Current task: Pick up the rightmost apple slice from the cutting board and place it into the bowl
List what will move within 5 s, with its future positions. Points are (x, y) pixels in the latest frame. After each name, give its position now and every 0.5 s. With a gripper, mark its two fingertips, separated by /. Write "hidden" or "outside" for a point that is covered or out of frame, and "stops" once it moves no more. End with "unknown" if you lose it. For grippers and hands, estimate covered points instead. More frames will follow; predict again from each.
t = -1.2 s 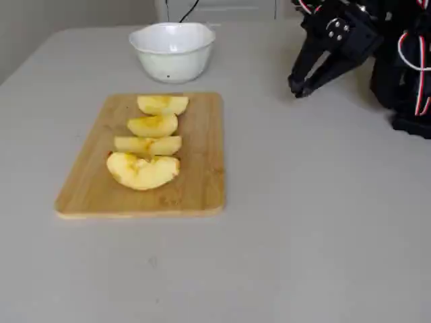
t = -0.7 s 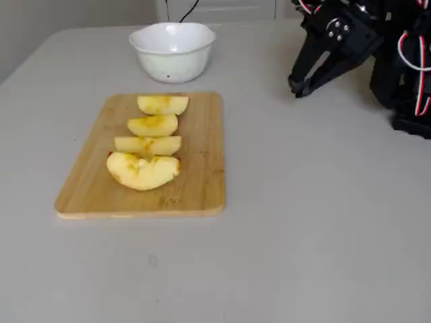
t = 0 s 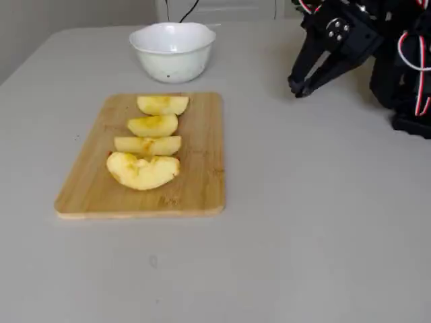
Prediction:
red-skinned apple slice: (163, 105) (163, 105) (163, 105) (163, 105) (163, 105) (163, 105) (163, 105) (161, 90) (159, 65) (161, 34) hidden
black robot gripper: (297, 97)/(293, 92) (297, 97)/(293, 92) (298, 98)/(293, 93) (289, 88)/(285, 81) (257, 72)/(259, 64) (171, 74)/(195, 61) (158, 103)/(182, 89) (149, 98)/(172, 85) (144, 70)/(163, 59) (144, 36)/(162, 28) (144, 7)/(172, 6)

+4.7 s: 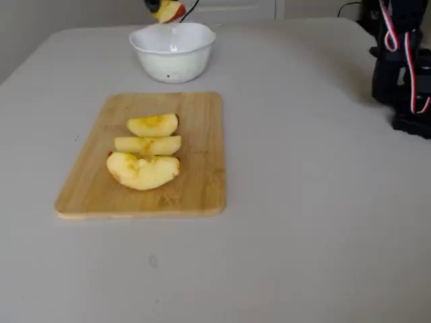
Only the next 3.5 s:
black robot gripper: (153, 11)/(171, 5) (138, 3)/(172, 6) outside outside (293, 62)/(288, 56) (297, 92)/(293, 87) (298, 100)/(294, 94) (298, 100)/(294, 94)

